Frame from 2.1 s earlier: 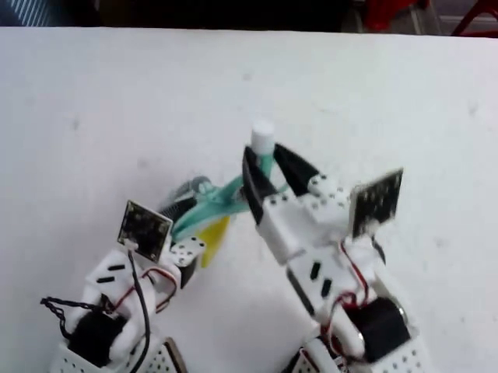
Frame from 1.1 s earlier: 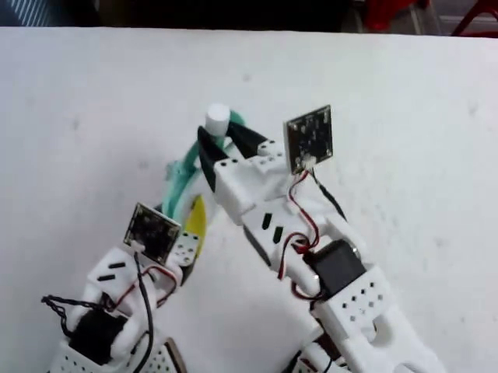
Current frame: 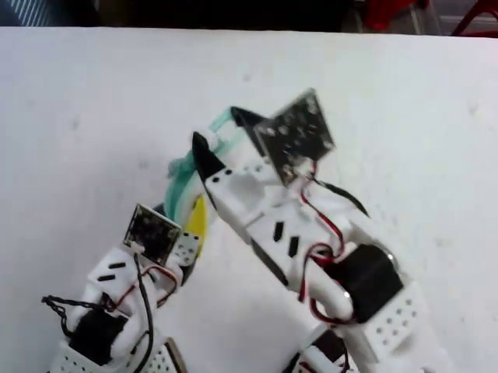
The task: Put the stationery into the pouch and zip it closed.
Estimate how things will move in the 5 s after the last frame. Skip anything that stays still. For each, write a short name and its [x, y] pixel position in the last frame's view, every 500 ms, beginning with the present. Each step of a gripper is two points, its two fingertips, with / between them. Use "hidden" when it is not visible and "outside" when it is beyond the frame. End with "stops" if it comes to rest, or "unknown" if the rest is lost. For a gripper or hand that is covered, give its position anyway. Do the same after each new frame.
clear zip pouch with teal trim: [205, 169] [210, 172] [214, 176] [213, 176] [212, 177] [211, 176] [211, 176] [211, 176] [211, 176] [211, 176] [207, 175]
green and white glue stick: [210, 149] [218, 150] [226, 150] [229, 147] [227, 146] [224, 145] [226, 141] hidden hidden hidden hidden
left gripper: [193, 192]/[202, 194] [198, 193]/[208, 197] [203, 193]/[214, 199] stops
right gripper: [195, 132]/[232, 107] [201, 119]/[225, 104] [208, 107]/[219, 102] [216, 125]/[246, 116] [215, 140]/[238, 131] [205, 133]/[226, 121] [209, 122]/[229, 115] [209, 133]/[231, 125] [200, 137]/[226, 132] [181, 178]/[197, 169] [172, 182]/[181, 175]

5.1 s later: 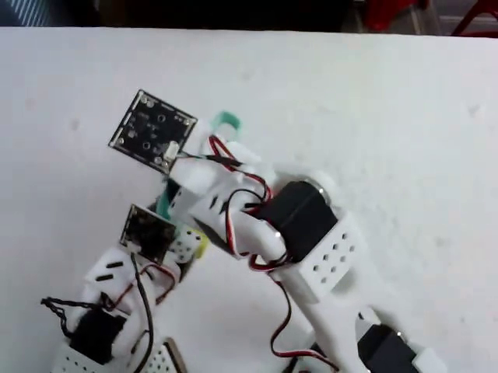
clear zip pouch with teal trim: [205, 175] [212, 170] [208, 173] [208, 172] [216, 170] [222, 170] [226, 171] [229, 179] [220, 172] stops
left gripper: [204, 191]/[216, 197] [199, 183]/[212, 191] [193, 190]/[205, 196] [188, 193]/[198, 197] [192, 192]/[202, 194] [197, 193]/[206, 195] [199, 195]/[208, 196] [204, 201]/[213, 204] [199, 200]/[209, 202] [202, 201]/[211, 204] [200, 202]/[215, 211]
right gripper: [170, 180]/[178, 174] [191, 166]/[197, 162] [185, 165]/[192, 160] [186, 146]/[193, 143] [226, 116]/[232, 113] [244, 107]/[252, 104] [248, 108]/[266, 105] [230, 150]/[290, 136] [204, 151]/[262, 139] [202, 155]/[251, 145] [227, 159]/[239, 154]

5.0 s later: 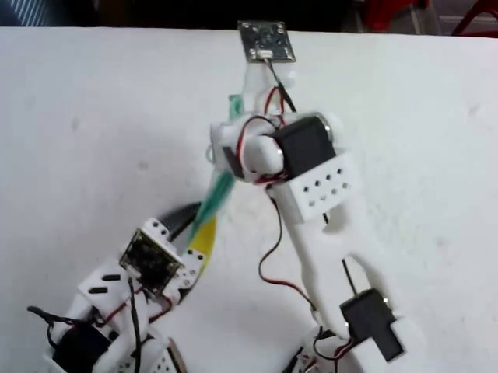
clear zip pouch with teal trim: [222, 172] [217, 167] [220, 170] [247, 167] [248, 187] [242, 207] stops
green and white glue stick: hidden hidden hidden [256, 155] [250, 174] [246, 193] stops
left gripper: [205, 202]/[216, 211] [140, 194]/[190, 199] [99, 178]/[145, 168] [86, 174]/[123, 159] [96, 172]/[131, 158] [101, 170]/[132, 161] [85, 167]/[97, 166] [75, 185]/[79, 187] [71, 221]/[75, 222] [97, 187]/[101, 189] [124, 183]/[128, 185]
right gripper: [226, 159]/[239, 155] [228, 156]/[238, 151] [235, 158]/[244, 153] [288, 150]/[297, 147] [301, 171]/[315, 166] [307, 186]/[324, 181] [329, 169]/[339, 167] [345, 191]/[351, 190] [356, 249]/[363, 246] [320, 197]/[326, 195] [291, 181]/[297, 178]

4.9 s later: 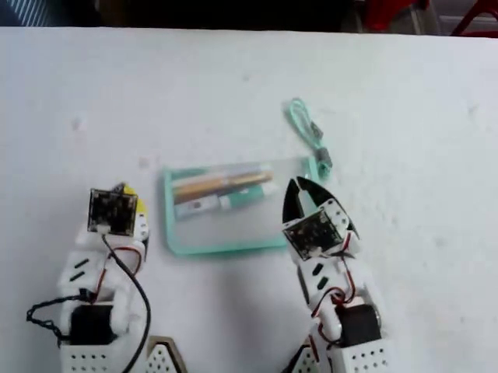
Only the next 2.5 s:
left gripper: [123, 183]/[127, 185] [130, 187]/[135, 188] [133, 212]/[138, 213] [135, 232]/[140, 233] stops
right gripper: [292, 179]/[297, 176] [289, 192]/[295, 190] [293, 225]/[299, 223] [295, 253]/[302, 251] [295, 259]/[302, 257] [295, 260]/[302, 258]

